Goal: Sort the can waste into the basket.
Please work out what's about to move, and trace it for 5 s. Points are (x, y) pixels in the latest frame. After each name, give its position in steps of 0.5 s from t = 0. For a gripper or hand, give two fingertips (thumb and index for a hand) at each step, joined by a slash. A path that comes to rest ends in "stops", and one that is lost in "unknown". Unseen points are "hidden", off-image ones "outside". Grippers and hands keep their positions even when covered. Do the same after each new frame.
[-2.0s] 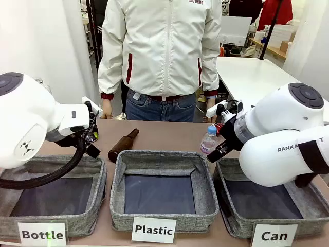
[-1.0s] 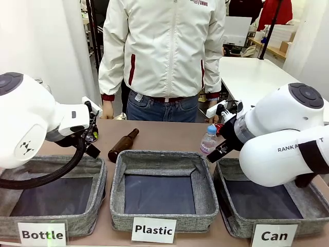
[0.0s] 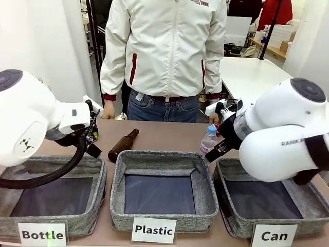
brown glass bottle: (123, 146) (123, 146) (123, 146) (123, 146) (123, 146) (133, 131) (141, 109) (148, 83) (64, 129) (43, 186) (47, 196)
hand on the left: (112, 119)/(107, 123) (112, 119)/(107, 123) (113, 116)/(109, 122) (132, 108)/(129, 118) (139, 144)/(121, 152) (141, 124)/(126, 139) (147, 107)/(137, 120) (154, 91)/(150, 96) (86, 125)/(67, 141) (60, 164)/(43, 177) (73, 168)/(59, 182)
hand on the right: (210, 121)/(214, 125) (209, 122)/(213, 125) (207, 122)/(212, 125) (205, 122)/(209, 125) (203, 121)/(207, 124) (206, 122)/(210, 125) (210, 123)/(214, 127) (213, 123)/(217, 128) (202, 124)/(206, 129) (199, 122)/(204, 127) (199, 122)/(204, 126)
robot's left gripper: (98, 157)/(80, 144) (86, 146)/(71, 137) outside outside outside outside outside outside outside outside outside
robot's right gripper: (223, 147)/(206, 158) (240, 143)/(225, 145) outside outside outside outside (289, 114)/(268, 107) (284, 118)/(262, 114) (276, 113)/(253, 113) (259, 106)/(238, 108) (245, 109)/(226, 109)

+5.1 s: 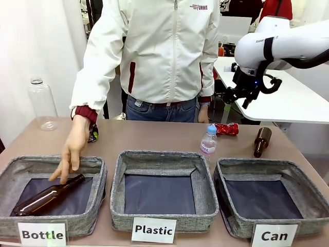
brown glass bottle: (47, 198) (49, 200) (50, 202) (51, 203) stops
crushed red can: (225, 129) (225, 129) (225, 129) (225, 129) (225, 129) (225, 129) (225, 129) (225, 129) (249, 126) (273, 122) (293, 136)
hand on the left: (75, 169)/(63, 183) (99, 137)/(80, 141) (140, 102)/(136, 107) (129, 109)/(125, 114) (118, 117)/(114, 121) (110, 123)/(106, 127) (111, 123)/(106, 127) (112, 123)/(107, 127) (116, 122)/(112, 127) (121, 120)/(117, 126) (124, 120)/(120, 126)
hand on the right: (199, 122)/(204, 126) (197, 124)/(201, 128) (193, 125)/(198, 129) (191, 123)/(196, 128) (189, 122)/(194, 127) (187, 121)/(192, 125) (191, 120)/(195, 123) (192, 121)/(196, 123) (214, 125)/(223, 127) (236, 130)/(249, 130) (250, 136)/(265, 137)
robot's right gripper: (244, 109)/(226, 110) (245, 104)/(241, 114) (232, 100)/(241, 113) (235, 100)/(243, 112) (228, 114)/(234, 125) (222, 123)/(226, 133) (223, 130)/(226, 137) (224, 132)/(225, 135) (225, 132)/(226, 135) (255, 118)/(258, 120) (300, 145)/(305, 151)

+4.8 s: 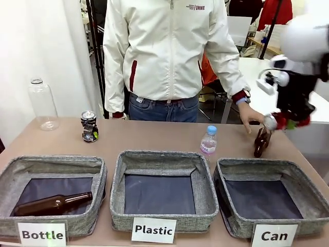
brown glass bottle: (262, 142) (259, 142) (215, 129) (177, 110) (161, 113) (150, 121) (138, 130) (126, 138) (114, 146) (103, 155) (91, 163)
crushed red can: (287, 120) (302, 159) (305, 167) (287, 190) (282, 196) stops
hand on the left: (124, 119)/(120, 126) (123, 120)/(119, 126) (126, 120)/(122, 126) (145, 112)/(142, 119) (148, 111)/(144, 118) (145, 112)/(142, 119) (143, 113)/(139, 120) (140, 114)/(137, 121) (138, 115)/(134, 122) (135, 116)/(132, 122) (133, 117)/(129, 123)
hand on the right: (249, 132)/(265, 132) (252, 142)/(265, 143) (212, 128)/(223, 132) (175, 106)/(176, 117) (171, 104)/(170, 115) (173, 106)/(173, 117) (176, 108)/(176, 118) (179, 110)/(179, 119) (181, 112)/(182, 121) (184, 114)/(185, 122) (186, 116)/(189, 123)
robot's right gripper: (283, 124)/(287, 128) (305, 169)/(311, 176) (302, 165)/(312, 178) (298, 162)/(312, 178) (291, 156)/(311, 180) (256, 131)/(264, 147) (301, 118)/(312, 121) (291, 116)/(301, 120) (286, 121)/(303, 118) (289, 121)/(305, 106) (279, 125)/(284, 107)

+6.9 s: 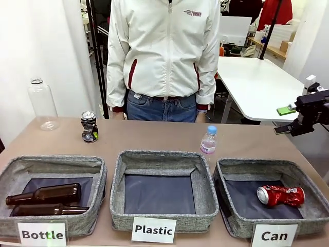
large clear plastic bottle: (43, 105) (43, 105) (43, 105) (43, 105) (64, 90) (112, 88) (151, 101) (160, 118) (157, 166) (159, 200) (158, 202)
hand on the left: (123, 121)/(119, 127) (129, 120)/(124, 125) (75, 113)/(62, 102) (51, 112)/(37, 97) (61, 92)/(55, 90) (105, 84)/(109, 97) (145, 92)/(154, 111) (153, 103)/(161, 120) (157, 121)/(153, 147) (159, 114)/(153, 140) (158, 109)/(155, 113)
hand on the right: (196, 123)/(200, 129) (202, 123)/(206, 129) (202, 124)/(206, 129) (203, 124)/(208, 129) (204, 124)/(209, 130) (205, 125)/(209, 130) (205, 125)/(210, 131) (205, 125)/(209, 131) (205, 124)/(209, 130) (203, 124)/(207, 130) (200, 124)/(204, 129)
robot's left gripper: outside outside (26, 112)/(22, 125) (36, 119)/(27, 130) (49, 108)/(33, 120) (63, 110)/(46, 122) (13, 111)/(6, 127) outside (55, 124)/(38, 129) (65, 116)/(47, 123) (68, 120)/(51, 124)

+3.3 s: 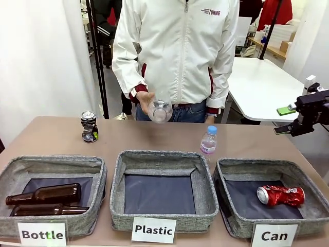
large clear plastic bottle: (160, 108) (158, 147) (158, 186) (159, 201) stops
hand on the left: (154, 94)/(157, 113) (155, 114)/(156, 136) (158, 117)/(153, 143) (159, 111)/(154, 124) (145, 113)/(141, 117) (123, 120)/(119, 125) (117, 122)/(113, 127) (117, 122)/(113, 127) (122, 121)/(118, 127) (129, 121)/(124, 127) (132, 121)/(127, 126)
hand on the right: (205, 125)/(209, 131) (205, 124)/(209, 130) (204, 124)/(208, 130) (201, 124)/(205, 129) (196, 124)/(200, 129) (188, 123)/(193, 128) (186, 123)/(191, 128) (188, 123)/(192, 128) (189, 121)/(193, 126) (187, 118)/(191, 124) (192, 130)/(201, 138)
robot's left gripper: outside (42, 119)/(27, 126) (64, 118)/(46, 124) (65, 121)/(47, 126) (78, 111)/(66, 110) (72, 124)/(65, 116) (78, 135)/(73, 124) (84, 137)/(79, 126) (89, 137)/(85, 126) (95, 135)/(91, 125) (97, 133)/(94, 124)

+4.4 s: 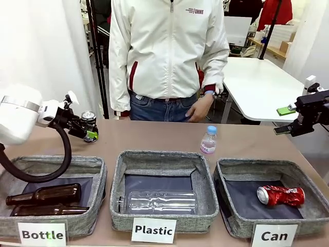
crushed black can: (89, 127) (89, 127) (89, 127) (89, 125) (81, 119) (56, 128) (32, 137) (35, 143) (149, 132) (226, 133) (252, 151)
small water bottle with blue cap: (208, 146) (207, 146) (207, 145) (184, 118) (181, 126) (170, 147) (159, 167) (150, 184) stops
hand on the right: (186, 116)/(189, 121) (191, 127)/(199, 135) (196, 139)/(210, 149) (192, 113)/(175, 126) (192, 119)/(172, 135) (192, 120)/(176, 129) (192, 121)/(180, 123) (192, 122)/(184, 118) outside outside outside
robot's left gripper: (94, 136)/(90, 126) (97, 132)/(93, 123) (99, 131)/(98, 128) (100, 129)/(99, 127) (92, 125)/(92, 125) (30, 146)/(32, 145) (23, 157)/(25, 156) (40, 161)/(42, 160) (167, 148)/(168, 146) (254, 148)/(254, 146) (266, 171)/(266, 169)
robot's right gripper: (275, 132)/(277, 113) (275, 132)/(277, 113) (275, 132)/(277, 113) (275, 132)/(277, 113) (275, 132)/(277, 113) (275, 132)/(277, 113) (275, 132)/(277, 113) (280, 130)/(282, 111) outside outside outside

